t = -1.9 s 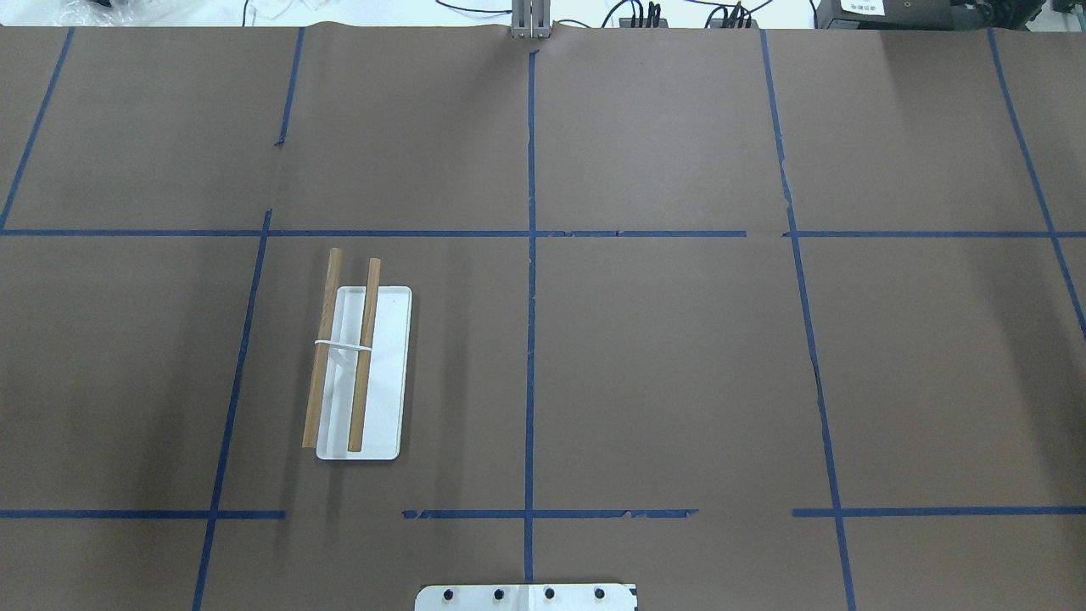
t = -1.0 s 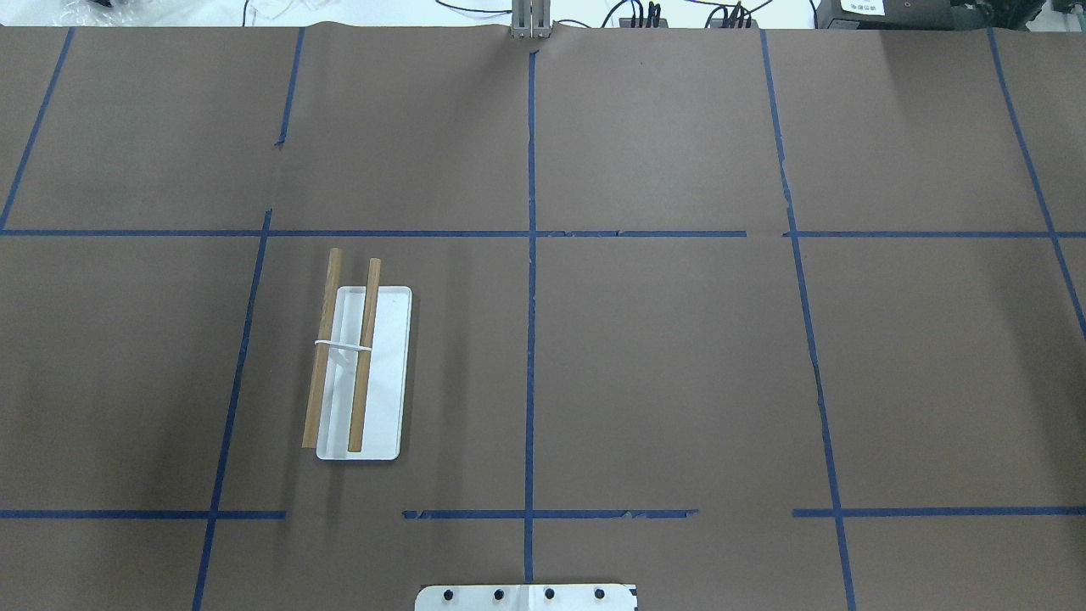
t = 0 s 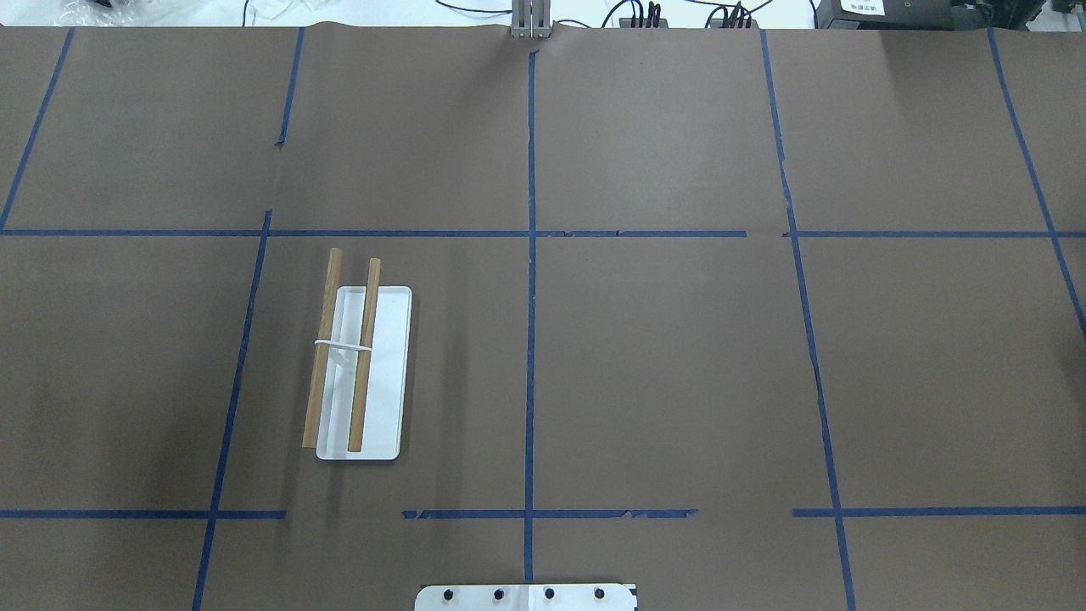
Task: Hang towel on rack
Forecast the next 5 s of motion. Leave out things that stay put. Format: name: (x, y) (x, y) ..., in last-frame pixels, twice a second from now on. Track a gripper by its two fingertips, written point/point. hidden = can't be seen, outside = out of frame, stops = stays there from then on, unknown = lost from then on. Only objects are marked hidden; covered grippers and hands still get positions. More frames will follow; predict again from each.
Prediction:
purple towel: hidden hidden hidden hidden hidden (840, 115) (745, 139) (614, 193) (516, 234) (509, 238) (502, 242)
robot's left gripper: outside outside outside outside outside outside (83, 103)/(127, 84) (297, 151)/(332, 98) (414, 196)/(455, 139) (446, 214)/(489, 161) (465, 217)/(498, 177)
robot's right gripper: outside outside outside outside outside (904, 113)/(911, 111) (654, 164)/(661, 161) (551, 232)/(558, 227) (522, 260)/(528, 255) (511, 264)/(518, 259) (507, 267)/(514, 261)

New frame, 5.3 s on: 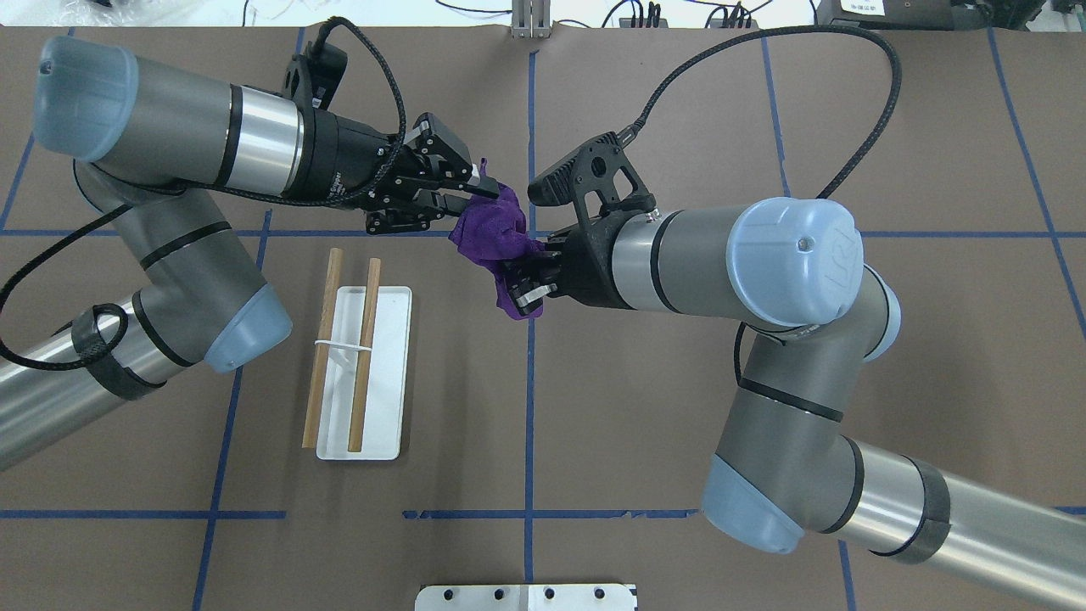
purple towel: (499, 244) (499, 244) (479, 238) (482, 233) (452, 210) (398, 216) (333, 240) (287, 267) (301, 314) (332, 347) (343, 349)
robot's left gripper: (477, 212)/(497, 189) (485, 205)/(487, 203) (486, 205)/(487, 203) (481, 199)/(483, 197) (434, 165)/(435, 163) (389, 161)/(390, 159) (323, 197)/(325, 196) (262, 216)/(265, 215) (293, 280)/(296, 280) (328, 315)/(331, 315) (333, 311)/(353, 313)
robot's right gripper: (505, 267)/(512, 262) (507, 276)/(516, 269) (506, 301)/(553, 265) (562, 305)/(626, 260) (723, 225)/(800, 197) (805, 190)/(890, 170) (829, 192)/(915, 174) (833, 195)/(919, 178) (834, 197)/(920, 179) stops

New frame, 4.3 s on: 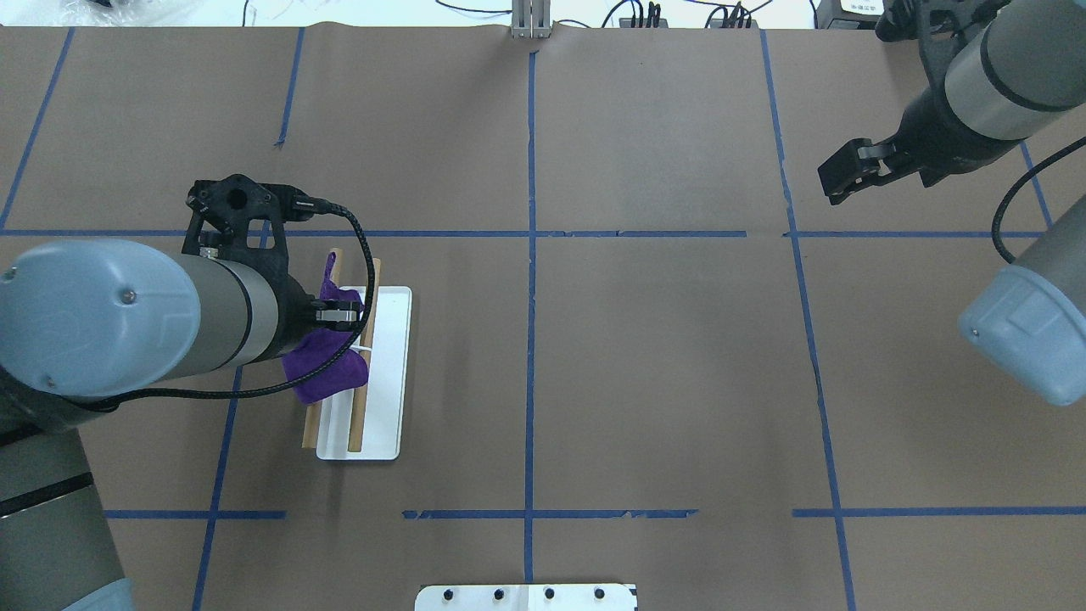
purple towel: (328, 346) (339, 348) (350, 350) stops
robot's left gripper: (319, 309)/(321, 309) (339, 314)/(342, 314) (309, 298)/(364, 304) (215, 214)/(301, 235) (46, 104)/(133, 140) outside outside outside outside outside outside
robot's right gripper: (835, 198)/(920, 180) (836, 199)/(922, 182) (857, 210)/(941, 191) (934, 218)/(1018, 194) (1060, 212)/outside outside outside outside stops

